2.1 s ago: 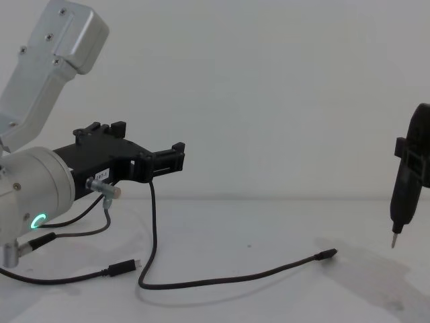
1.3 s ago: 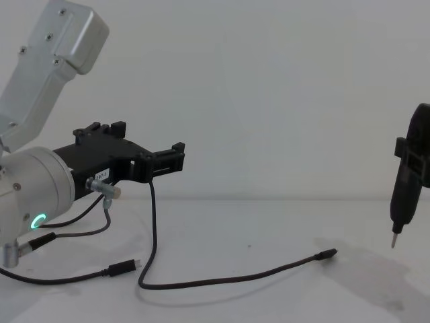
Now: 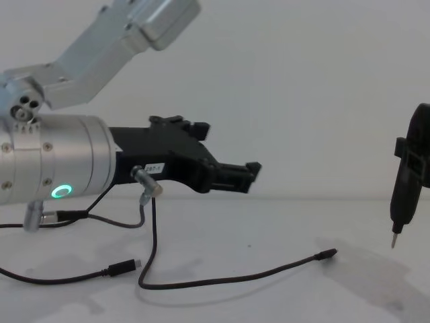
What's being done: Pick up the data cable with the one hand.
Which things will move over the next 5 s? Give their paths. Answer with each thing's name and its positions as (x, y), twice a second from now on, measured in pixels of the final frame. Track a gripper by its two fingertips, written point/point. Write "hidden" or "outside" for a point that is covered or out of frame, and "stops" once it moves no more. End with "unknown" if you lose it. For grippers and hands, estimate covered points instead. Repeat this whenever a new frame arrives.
black data cable: (152, 249) (152, 249) (152, 249) (152, 249) (152, 249) (152, 249) (152, 249) (151, 248) (149, 247) (146, 244) (144, 241)
left gripper: (254, 178)/(204, 133) (283, 217)/(242, 159) (290, 249)/(252, 187) (294, 273)/(257, 210) (298, 287)/(259, 223) (297, 288)/(259, 225) (297, 286)/(258, 225) (294, 281)/(257, 226) (287, 276)/(258, 231) (282, 269)/(261, 237) (277, 262)/(265, 242)

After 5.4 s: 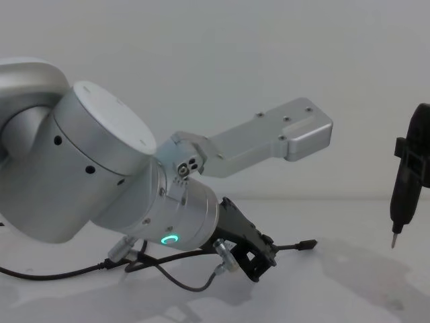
black data cable: (142, 238) (150, 229) (157, 220) (163, 217) (166, 217) (169, 218) stops
black test pen: (411, 171) hidden hidden hidden hidden (418, 112) (424, 113) (427, 124) (428, 128) stops
left gripper: (273, 256)/(267, 247) (288, 228)/(282, 219) (302, 199)/(297, 191) (311, 187)/(307, 178) (317, 185)/(312, 176) (323, 182)/(318, 173) (326, 181)/(321, 172) stops

